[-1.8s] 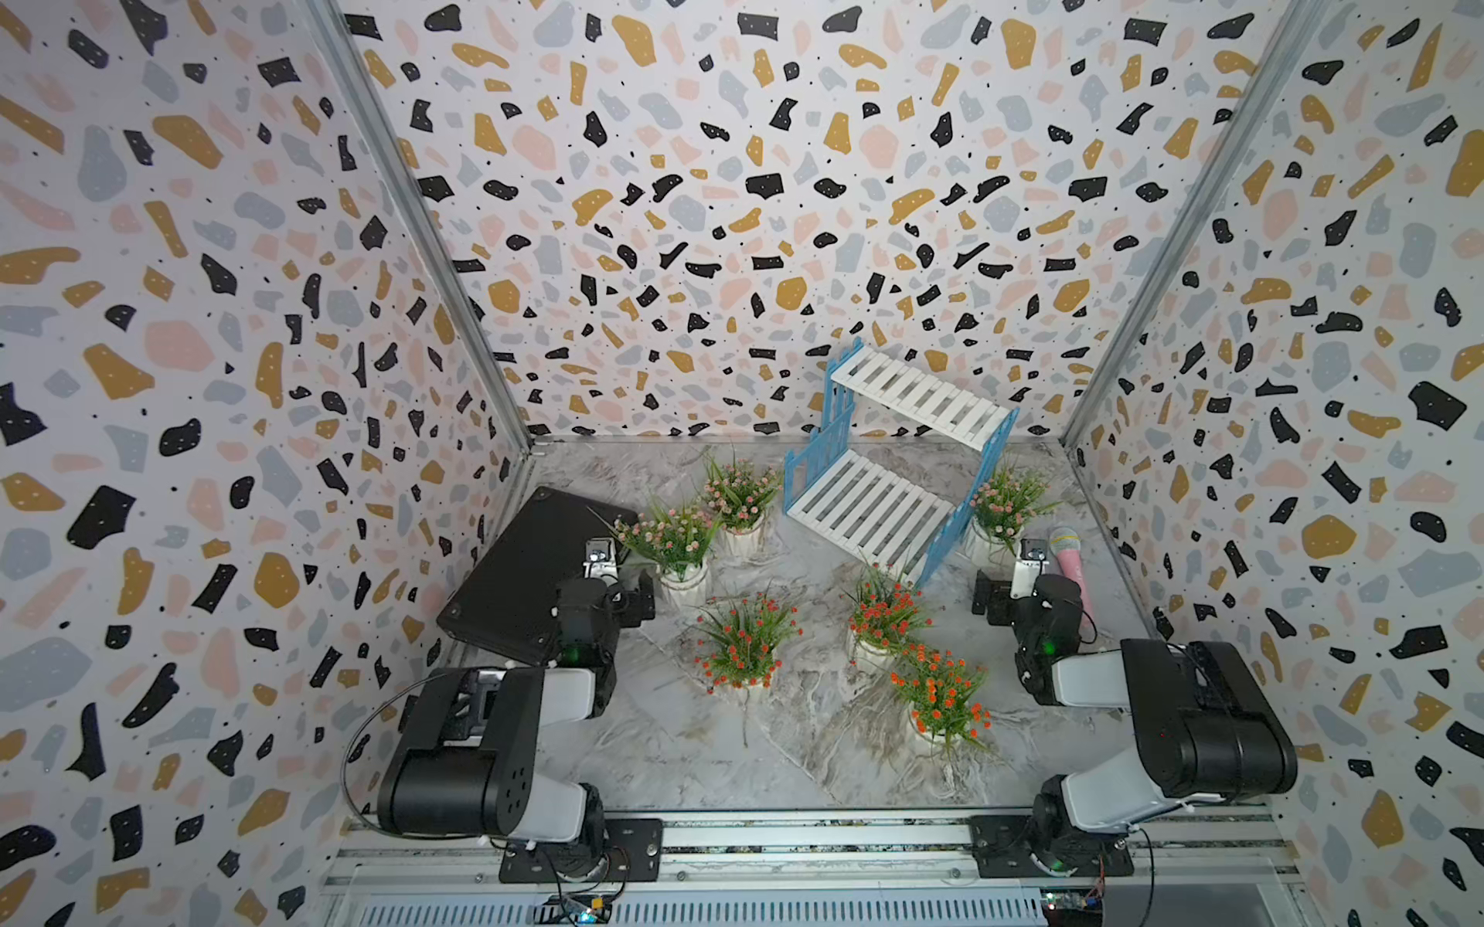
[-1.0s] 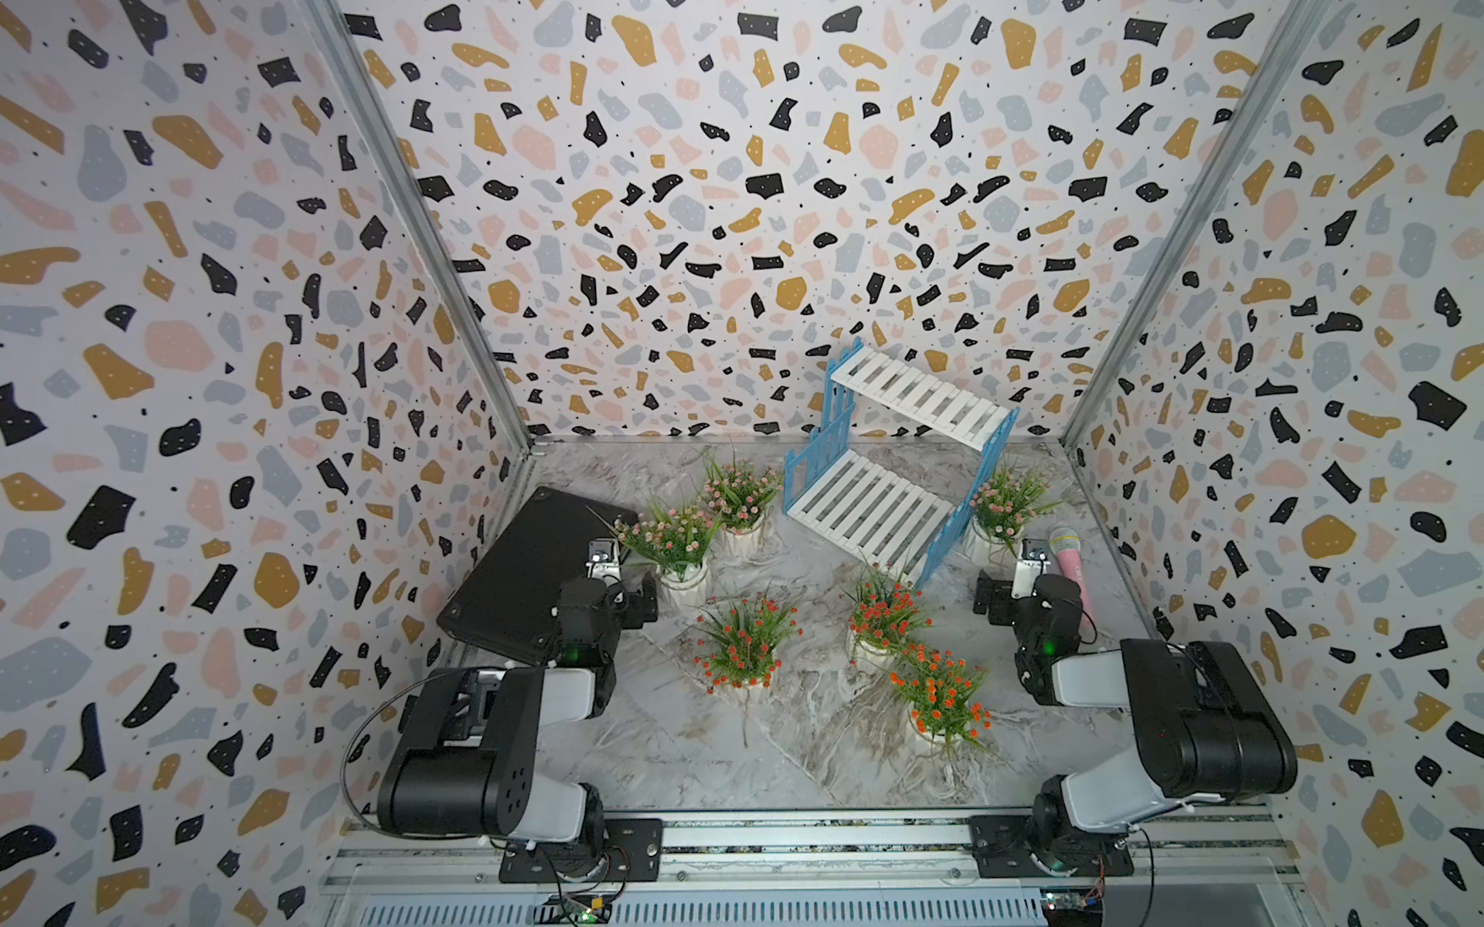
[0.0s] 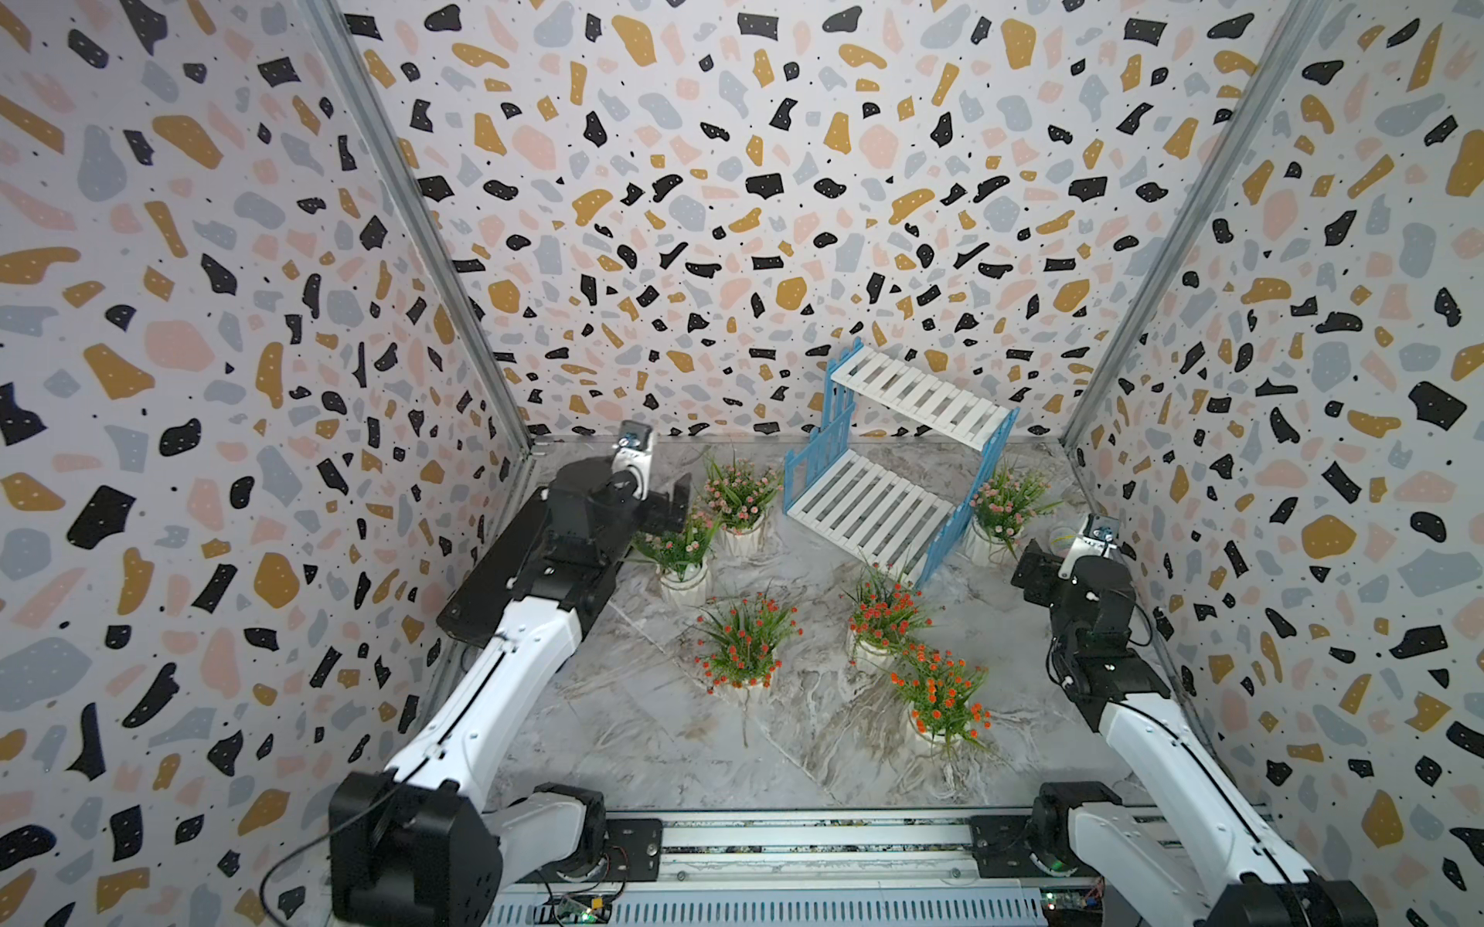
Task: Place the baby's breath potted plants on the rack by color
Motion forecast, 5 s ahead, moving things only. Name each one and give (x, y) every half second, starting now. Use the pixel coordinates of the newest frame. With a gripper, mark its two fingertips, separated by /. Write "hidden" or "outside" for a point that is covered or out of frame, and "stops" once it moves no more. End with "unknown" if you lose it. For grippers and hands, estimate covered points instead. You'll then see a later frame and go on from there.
robot's left gripper: (626, 459)/(690, 478) (779, 420)/(815, 454) (795, 447)/(816, 466) (803, 462)/(808, 465) (803, 474)/(808, 476) (794, 500)/(800, 502) (786, 534)/(809, 540) (801, 536)/(832, 545) (777, 511)/(835, 531) (707, 528)/(768, 534) (651, 532)/(710, 522)
robot's right gripper: (1034, 540)/(1095, 558) (1012, 555)/(1061, 570) (1005, 559)/(1049, 571) (1002, 561)/(1045, 574) (1008, 561)/(1051, 575) (1012, 567)/(1054, 582) (1012, 575)/(1055, 591) (992, 583)/(1036, 594) (973, 571)/(1016, 575) (906, 584)/(937, 565) (784, 712)/(815, 657)

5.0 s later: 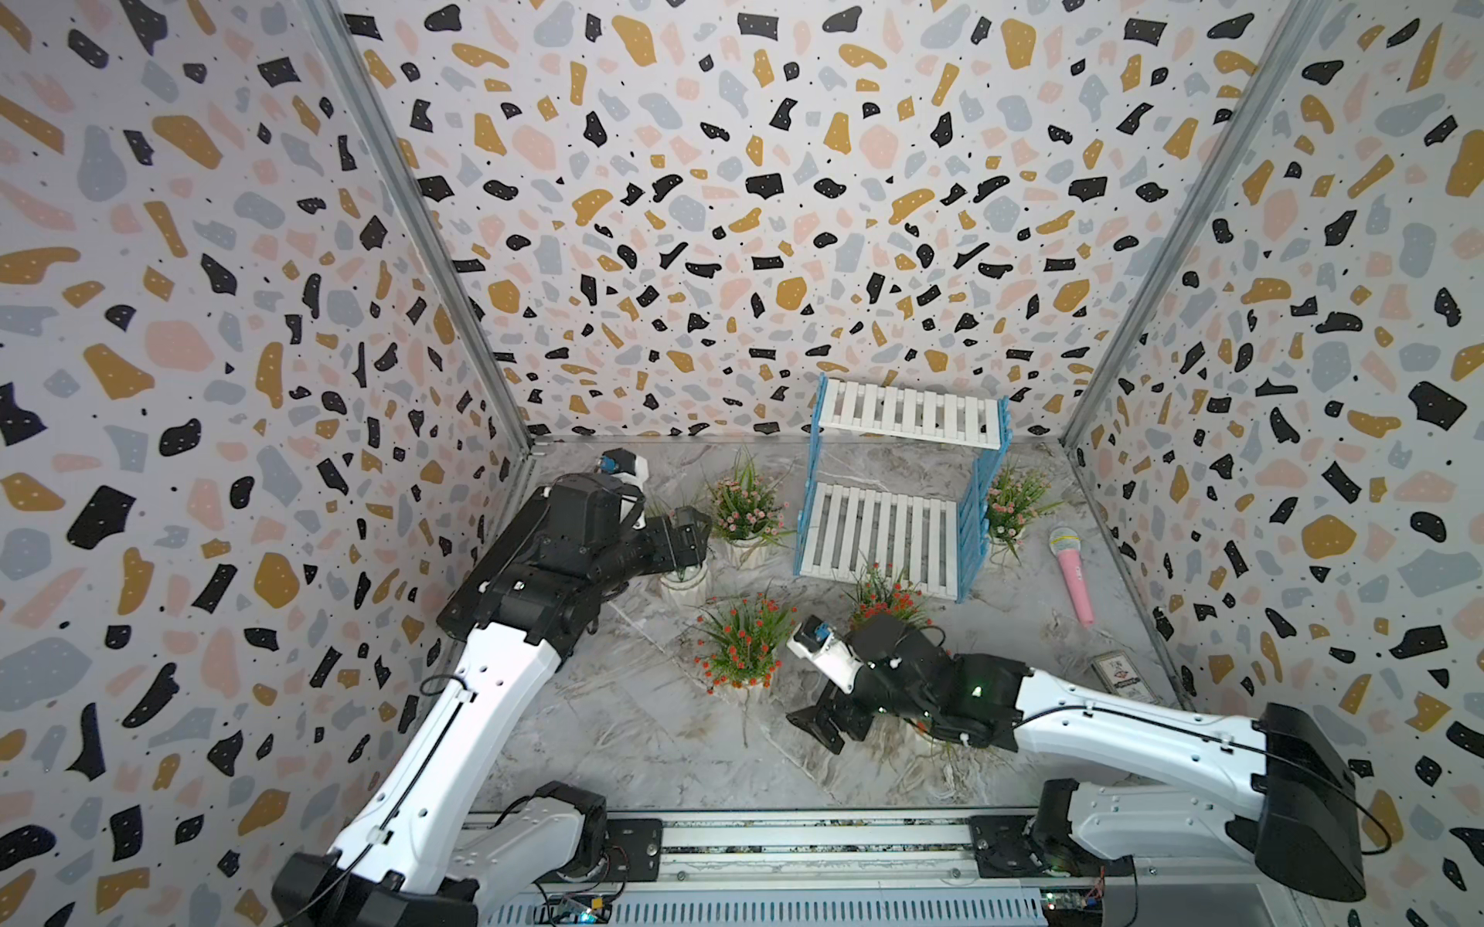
red-flowered potted plant: (742, 647) (742, 647) (742, 647) (733, 638) (736, 634) (756, 640) (821, 514) (860, 480) (853, 477) stops
robot's right gripper: (784, 711)/(815, 657) (744, 701)/(779, 650) (725, 682)/(761, 636) (706, 653)/(745, 610) (709, 646)/(743, 610) (728, 651)/(764, 608) (791, 520)/(841, 491) (841, 490)/(887, 473) (831, 484)/(871, 472) (821, 482)/(858, 471) (817, 498)/(858, 484)

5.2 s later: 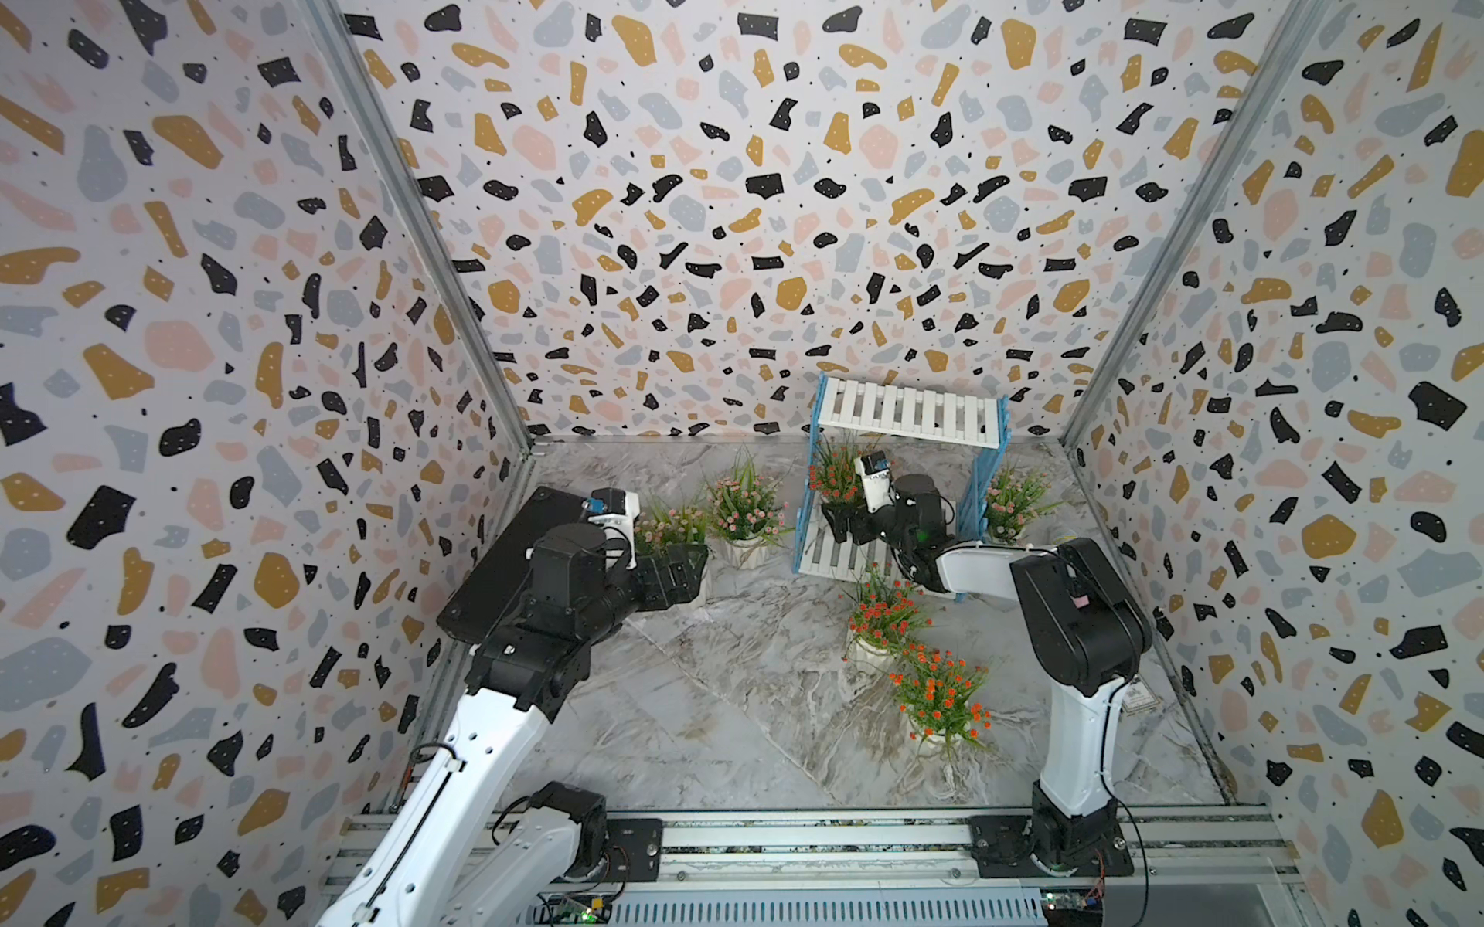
red-flowered potted plant: (883, 619) (883, 619) (883, 619) (883, 619) (889, 621) (900, 622) (906, 613) (909, 590) (915, 513) (932, 491) (930, 491)
robot's left gripper: (649, 557)/(705, 550) (657, 562)/(715, 558) (753, 626)/(801, 660) (817, 622)/(852, 669) (872, 609)/(902, 660) (894, 606)/(923, 655) (896, 605)/(922, 647) (896, 573)/(924, 611) (904, 504)/(933, 535) (923, 480)/(955, 510) (918, 487)/(953, 524)
robot's right gripper: (822, 504)/(863, 488) (844, 533)/(890, 510) (920, 517)/(975, 498) (941, 544)/(997, 525) (953, 550)/(1010, 527) (964, 554)/(1022, 527) (971, 556)/(1032, 528) (998, 553)/(1067, 532) (997, 560)/(1070, 540) (990, 573)/(1061, 553) (992, 576)/(1064, 555)

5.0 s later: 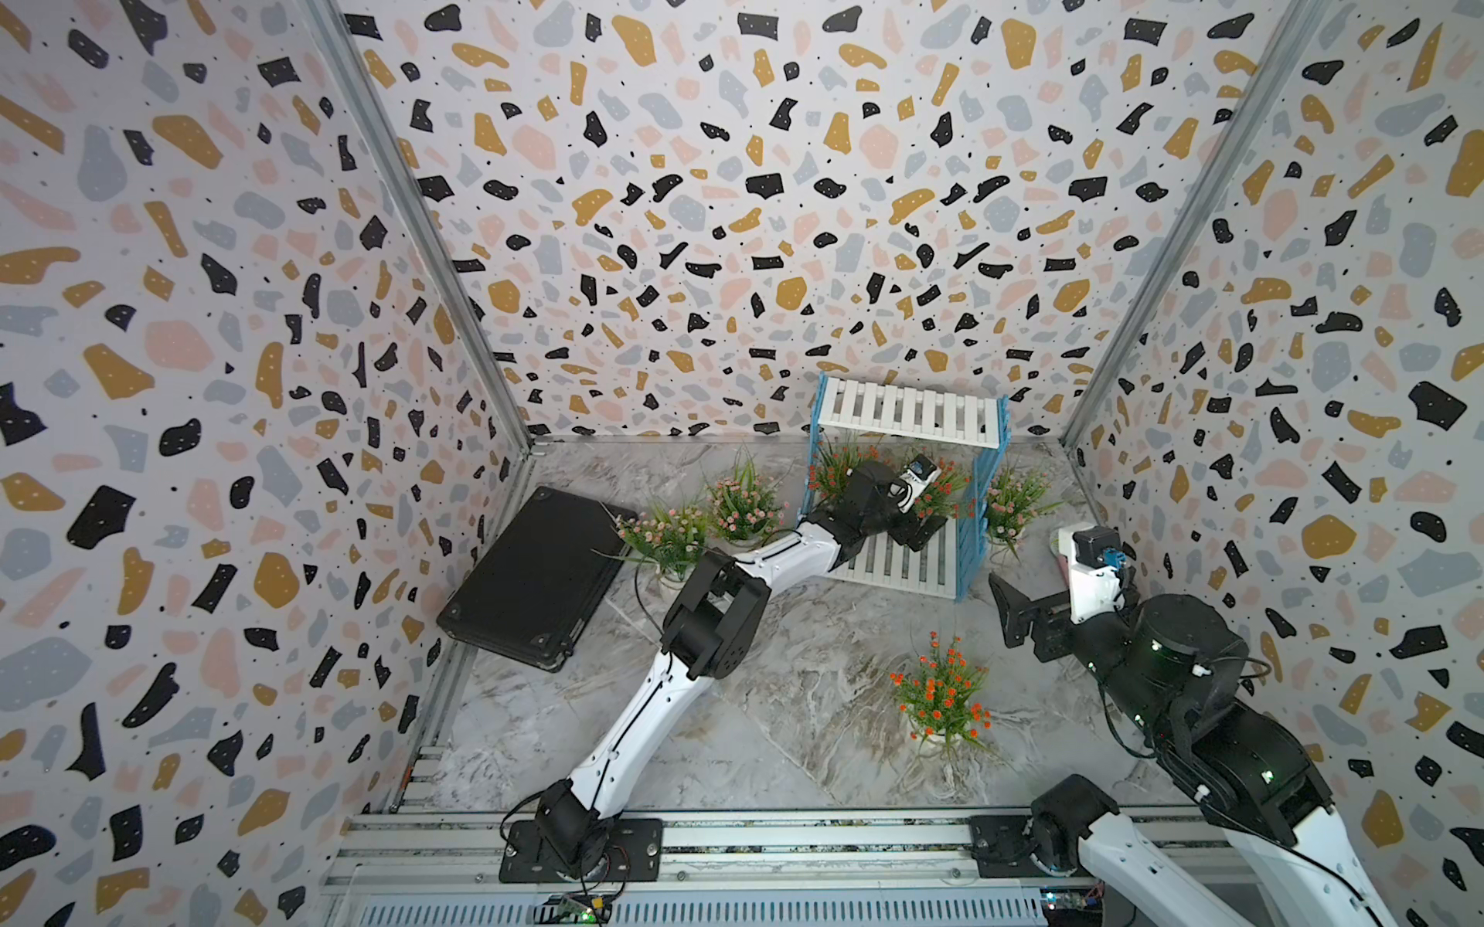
red-flowered potted plant: (939, 700) (939, 700) (939, 700) (939, 700) (939, 700) (944, 700) (955, 704) (954, 695) (935, 658) (892, 539) (883, 517)
robot's left gripper: (918, 487)/(953, 524) (909, 468)/(946, 513) (851, 576)/(888, 630) (856, 688)/(879, 755) (886, 682)/(910, 746) (924, 685)/(942, 752) (960, 692)/(975, 753) (960, 698)/(973, 754) (931, 640)/(954, 692) (876, 507)/(909, 539) (874, 510)/(906, 537)
robot's right gripper: (991, 575)/(1063, 554) (992, 588)/(1063, 573) (981, 586)/(1048, 589) (985, 630)/(1046, 649) (982, 646)/(1038, 677) (987, 648)/(1042, 682) (989, 648)/(1042, 683) (997, 645)/(1051, 679) (1018, 626)/(1077, 656) (1013, 623)/(1076, 647) (1007, 609)/(1070, 631)

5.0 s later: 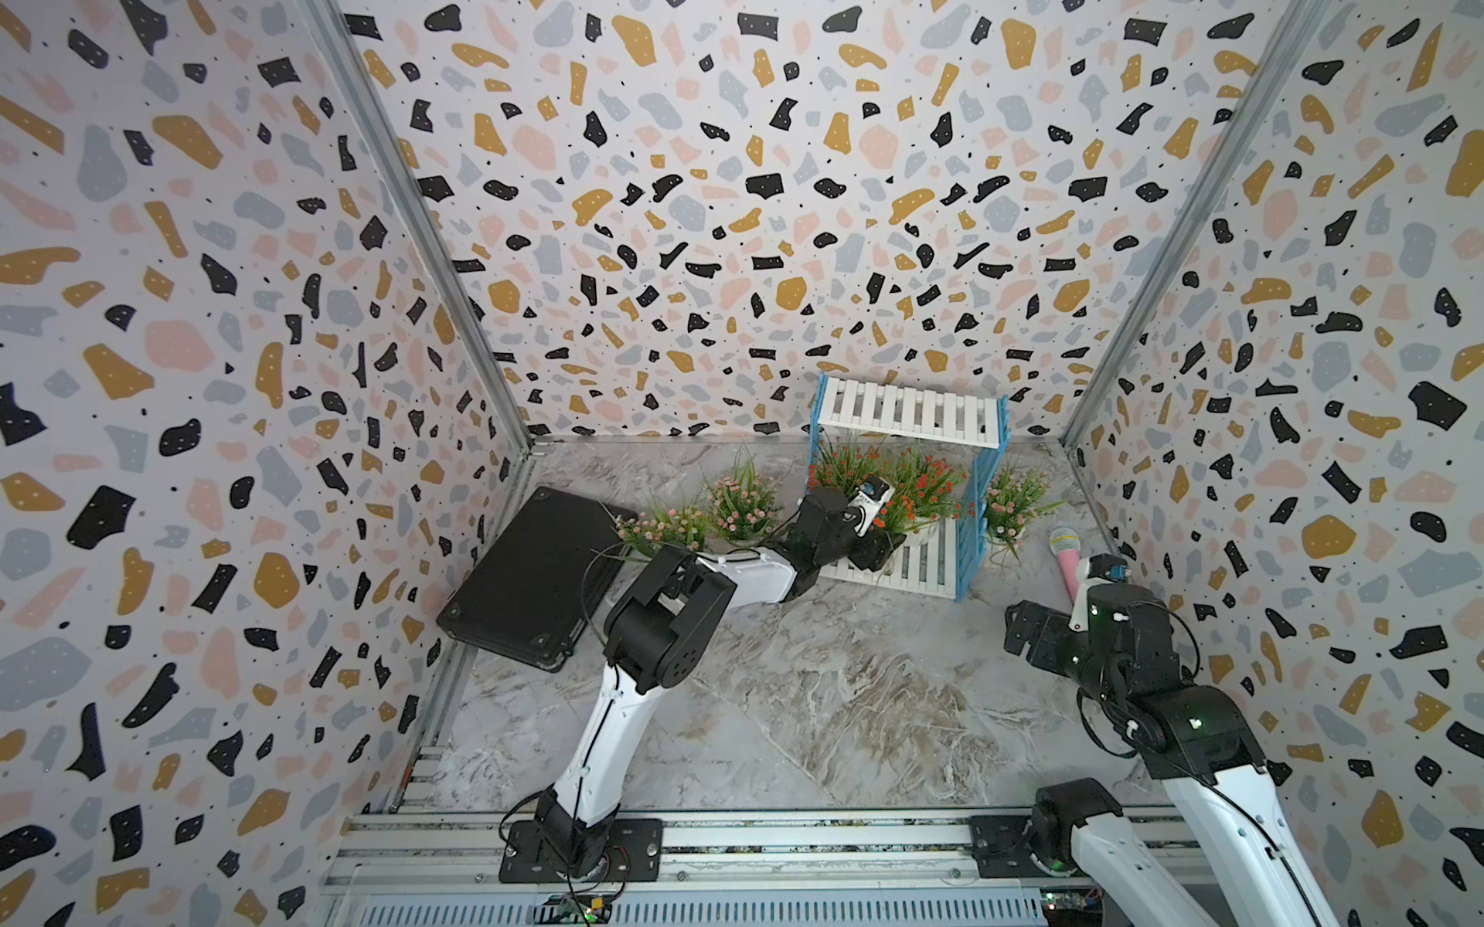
robot's left gripper: (874, 510)/(906, 537) (877, 502)/(915, 536) (863, 502)/(903, 539) (669, 526)/(726, 529) (560, 574)/(624, 566) (582, 579)/(641, 576) stops
robot's right gripper: (1007, 609)/(1070, 631) (1003, 611)/(1067, 632) (1006, 615)/(1070, 633) (959, 622)/(1015, 635) (998, 584)/(1058, 594) (998, 578)/(1053, 585) (980, 576)/(1036, 577) stops

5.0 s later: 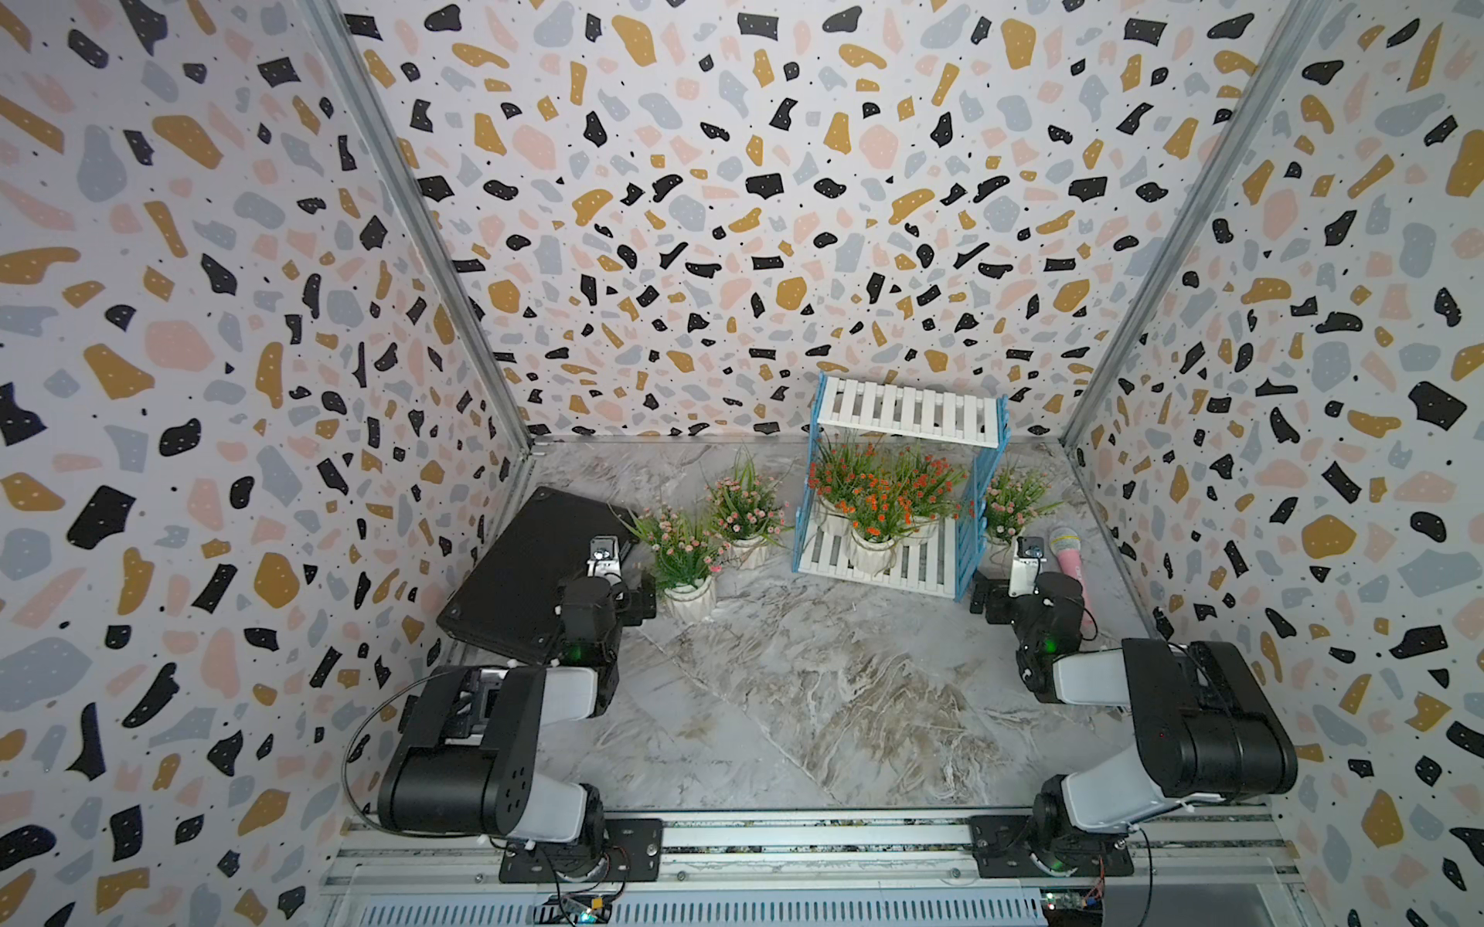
robot's left gripper: (585, 574)/(645, 573) (585, 574)/(645, 573) (585, 574)/(645, 573) (585, 574)/(645, 573) (585, 574)/(645, 573) (585, 574)/(645, 573) (585, 575)/(644, 573) (555, 528)/(621, 520) (612, 593)/(676, 585) (652, 602)/(711, 601) (673, 576)/(730, 578)
robot's right gripper: (977, 569)/(1032, 570) (977, 569)/(1032, 570) (977, 569)/(1032, 570) (977, 569)/(1032, 570) (977, 569)/(1032, 570) (977, 569)/(1032, 570) (980, 570)/(1036, 572) (997, 525)/(1059, 531) (943, 542)/(1001, 540) (929, 554)/(985, 549) (929, 555)/(984, 548)

